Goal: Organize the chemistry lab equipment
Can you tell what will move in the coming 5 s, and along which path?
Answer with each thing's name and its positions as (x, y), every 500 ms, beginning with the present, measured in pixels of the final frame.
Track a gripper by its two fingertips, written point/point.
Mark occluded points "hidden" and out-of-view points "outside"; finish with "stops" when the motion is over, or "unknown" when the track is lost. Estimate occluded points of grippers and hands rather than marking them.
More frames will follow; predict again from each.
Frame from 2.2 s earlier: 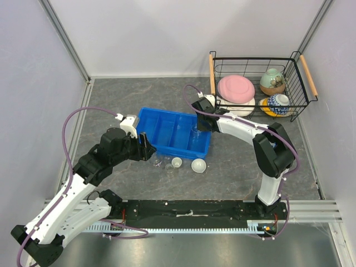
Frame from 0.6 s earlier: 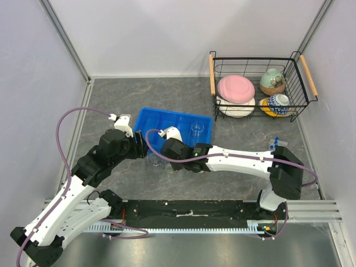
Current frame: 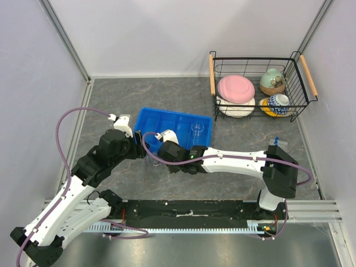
small glass beaker: (169, 168) hidden hidden hidden (185, 147) (202, 136) (199, 138) (198, 143) stops
robot's right gripper: (169, 165)/(174, 163) (169, 167)/(173, 165) (170, 166)/(170, 166) (171, 169)/(171, 169) (187, 145)/(187, 145) (208, 132)/(208, 132) (202, 135)/(202, 135) (201, 142)/(201, 142) (197, 142)/(202, 141) (196, 136)/(204, 135) (181, 137)/(189, 135)

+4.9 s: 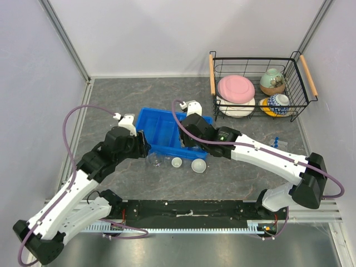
round glass flask: (155, 160) (155, 160) (155, 160) (155, 160) (154, 160) (153, 160) (152, 160) (162, 143) (175, 123) (178, 124) (180, 133)
robot's left gripper: (140, 146)/(150, 146) (145, 152)/(154, 152) (149, 157)/(158, 157) (152, 154)/(158, 154) (153, 154)/(158, 154) (154, 155)/(158, 155) (150, 156)/(154, 156) (157, 137)/(161, 137) (175, 115)/(180, 115) (179, 116)/(183, 116) (178, 129)/(182, 130)
robot's right gripper: (181, 137)/(189, 135) (184, 139)/(193, 137) (190, 145)/(199, 142) (194, 147)/(202, 144) (194, 147)/(203, 144) (195, 148)/(203, 145) (195, 148)/(202, 146) (197, 148)/(204, 146) (205, 147)/(212, 145) (208, 150)/(215, 148) (208, 150)/(215, 148)

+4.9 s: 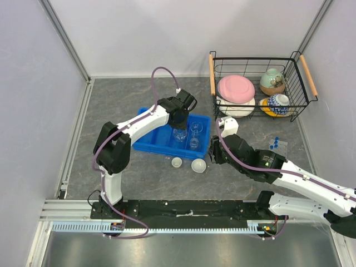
small white crucible: (176, 162) (176, 162) (176, 162) (176, 162) (176, 162) (177, 162) (177, 163) (178, 163) (177, 164) (173, 152) (163, 136)
robot's left gripper: (179, 128)/(182, 129) (178, 129)/(182, 130) (177, 123)/(186, 125) (166, 127)/(176, 128) (160, 162)/(166, 163) (164, 161)/(170, 162) (168, 162)/(175, 163) (171, 163)/(177, 164) (174, 164)/(174, 164) (168, 155)/(168, 155) (157, 133)/(157, 133)
robot's right gripper: (208, 150)/(215, 148) (206, 151)/(215, 149) (206, 156)/(215, 153) (206, 158)/(215, 155) (207, 158)/(215, 156) (207, 158)/(215, 156) (209, 159)/(216, 157) (209, 159)/(217, 157) (210, 160)/(217, 158) (209, 160)/(216, 158) (208, 164)/(215, 163)

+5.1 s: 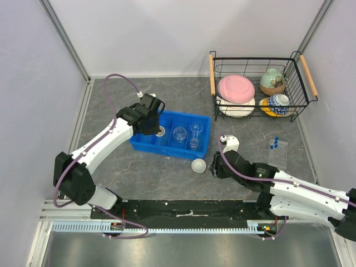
small white crucible: (160, 131) (160, 125) (162, 125) (164, 120) (166, 120) (165, 118) (162, 117) (162, 117) (162, 117) hidden hidden
white evaporating dish: (199, 166) (199, 166) (199, 166) (199, 166) (199, 166) (199, 166) (195, 168) (187, 167) (165, 156) hidden hidden
robot's left gripper: (156, 132)/(156, 132) (156, 126)/(156, 126) (159, 126)/(159, 126) (161, 121)/(161, 121) (162, 121)/(163, 121) (157, 120)/(169, 117) (156, 118)/(169, 114) (152, 121)/(167, 118) (138, 129)/(156, 126) (127, 147)/(146, 144) (126, 148)/(145, 146)
robot's right gripper: (210, 168)/(216, 166) (209, 173)/(215, 172) (202, 170)/(208, 170) (200, 169)/(206, 169) (201, 168)/(208, 168) (201, 168)/(205, 168) (203, 167)/(203, 167) (193, 167)/(193, 167) (171, 152)/(171, 152) (161, 131)/(161, 131) (163, 126)/(163, 126)

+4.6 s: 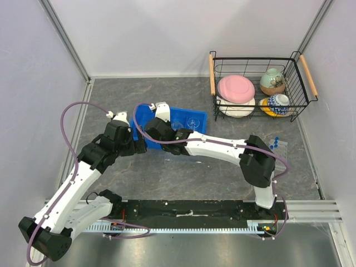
blue compartment tray: (167, 129) (167, 129) (167, 129) (167, 129) (167, 129) (167, 129) (167, 129) (167, 129) (168, 132) (170, 138) (175, 145)
round glass flask: (177, 129) hidden hidden hidden hidden hidden (177, 129) (177, 129) (178, 132) (179, 136) hidden
white evaporating dish: hidden hidden hidden hidden (158, 135) (158, 135) hidden hidden hidden hidden (168, 155)
clear graduated cylinder: (184, 161) (184, 161) (184, 161) (184, 161) (184, 161) (184, 161) (184, 161) (184, 161) (184, 161) (184, 163) (189, 172)
robot's right gripper: (160, 130)/(160, 130) (163, 127)/(163, 127) (163, 130)/(163, 130) (162, 131)/(164, 131) (160, 131)/(164, 130) (164, 127)/(169, 126) (166, 137)/(171, 135) (161, 134)/(166, 132) (157, 137)/(162, 135) (162, 145)/(167, 144) (172, 156)/(178, 154)

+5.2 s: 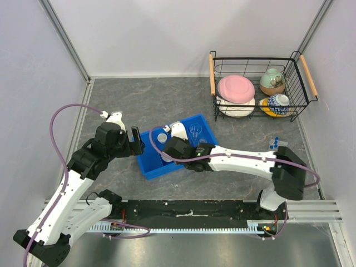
clear graduated cylinder: (191, 176) (199, 181) (201, 182) (201, 182) (201, 183) (200, 183) (200, 188) hidden hidden (156, 142) (150, 142)
robot's left gripper: (124, 146)/(143, 145) (128, 146)/(147, 145) (131, 147)/(149, 146) (132, 148)/(150, 147) (133, 148)/(151, 149) (134, 148)/(152, 149) (134, 148)/(151, 149) (134, 147)/(152, 148) (131, 146)/(150, 147) (117, 138)/(138, 137) (113, 138)/(134, 136)
robot's right gripper: (176, 154)/(183, 151) (200, 168)/(209, 164) (203, 180)/(213, 178) (192, 183)/(203, 184) (186, 186)/(196, 187) (189, 188)/(191, 188) (191, 189)/(191, 189) (199, 207)/(199, 207) (185, 204)/(185, 204) (170, 152)/(170, 152) (146, 148)/(146, 148)

